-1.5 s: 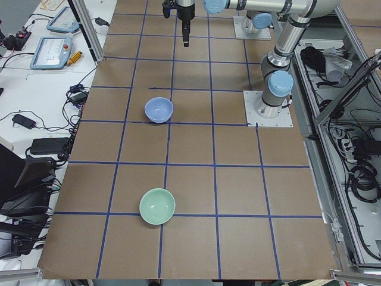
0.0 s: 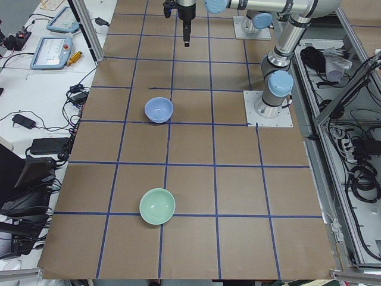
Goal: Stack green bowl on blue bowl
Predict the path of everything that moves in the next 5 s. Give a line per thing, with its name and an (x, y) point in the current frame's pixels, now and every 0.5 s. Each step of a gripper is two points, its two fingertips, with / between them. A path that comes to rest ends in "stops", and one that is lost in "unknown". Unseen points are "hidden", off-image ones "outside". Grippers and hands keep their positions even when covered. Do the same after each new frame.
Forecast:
robot's left gripper: (187, 47)/(187, 35) (187, 47)/(188, 35) (187, 48)/(188, 36) (181, 58)/(185, 46) (178, 81)/(187, 69) (182, 112)/(195, 99) (182, 142)/(199, 131) (174, 167)/(193, 159) (170, 182)/(190, 176) (169, 196)/(189, 190) (169, 204)/(188, 199)

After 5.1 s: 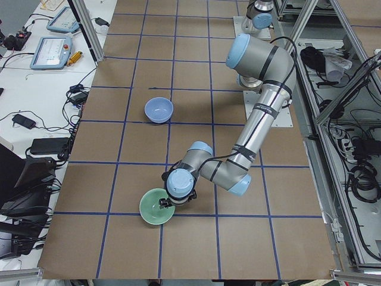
green bowl: (157, 206) (157, 206) (158, 207) (160, 208) (163, 209) (163, 209) (163, 210) (164, 210) (154, 193) (142, 164) (134, 124)
robot's left gripper: (169, 205)/(188, 199) (169, 207)/(188, 201) (169, 208)/(188, 202) (169, 209)/(188, 203) (176, 209)/(184, 206) (180, 209)/(182, 208) (181, 208)/(183, 207) (181, 204)/(182, 204) (174, 195)/(176, 195) (158, 159)/(159, 159) (151, 121)/(152, 120)

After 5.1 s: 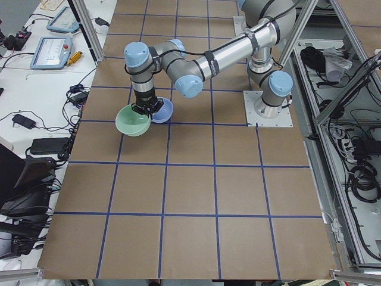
green bowl: (133, 120) (143, 111) (152, 101) (157, 101) (158, 103) (158, 106) stops
robot's left gripper: (151, 118)/(152, 117) (157, 97)/(158, 97) (166, 93)/(167, 93) (171, 97)/(171, 97) (171, 99)/(172, 98) (164, 93)/(175, 86) (165, 76)/(174, 66) (175, 59)/(178, 46) (182, 48)/(184, 36) (184, 46)/(186, 33) (185, 46)/(187, 33)

